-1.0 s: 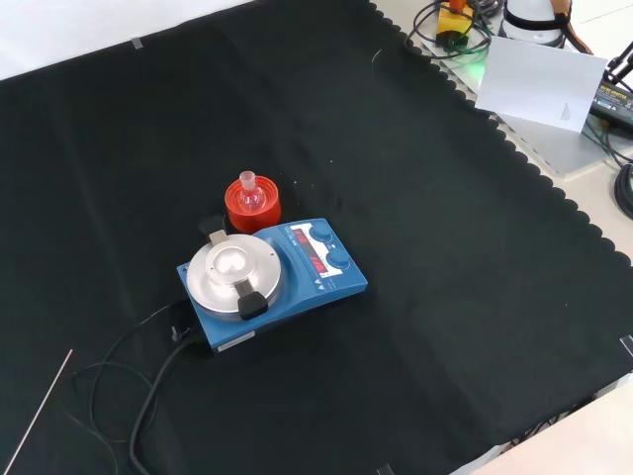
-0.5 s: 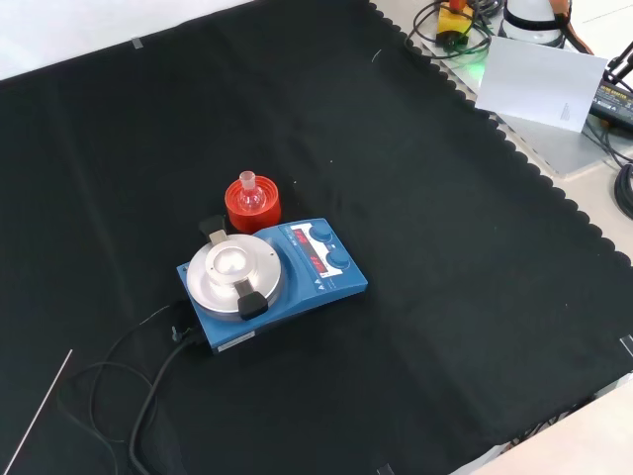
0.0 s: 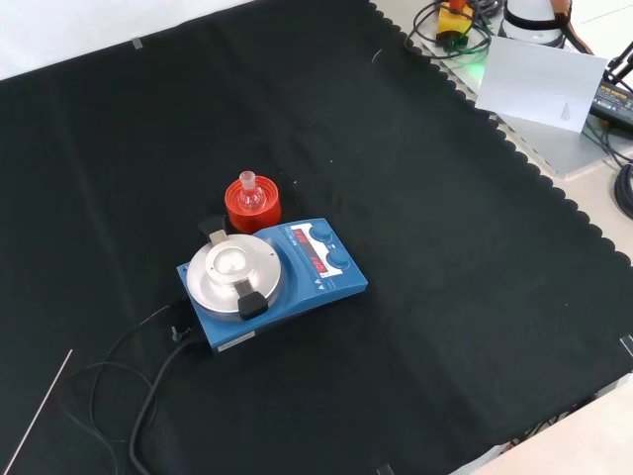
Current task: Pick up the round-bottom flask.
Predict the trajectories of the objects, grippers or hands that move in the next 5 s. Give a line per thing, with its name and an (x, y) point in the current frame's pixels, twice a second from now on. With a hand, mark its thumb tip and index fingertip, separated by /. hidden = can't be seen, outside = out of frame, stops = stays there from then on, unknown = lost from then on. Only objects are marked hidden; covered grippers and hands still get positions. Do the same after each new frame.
white robot hand: outside outside (301, 46)/(245, 38) (287, 73)/(230, 68) (277, 76)/(221, 69) (268, 109)/(212, 104) (261, 126)/(207, 121) (256, 142)/(205, 137) (257, 154)/(208, 151) (260, 165)/(212, 163) (263, 172)/(216, 171)

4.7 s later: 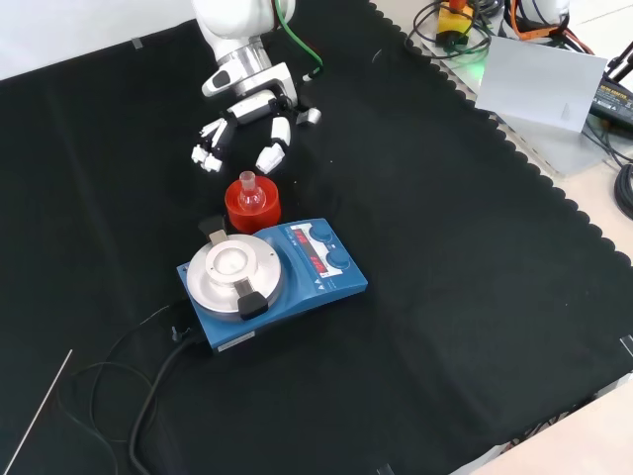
white robot hand: (261, 169)/(214, 168) (264, 173)/(217, 173) (266, 178)/(222, 178) (266, 182)/(226, 182) (264, 183)/(226, 181) (262, 185)/(229, 183) (260, 186)/(231, 184) (260, 187)/(232, 185) (259, 188)/(232, 186) (260, 187)/(235, 184) (260, 185)/(236, 180)

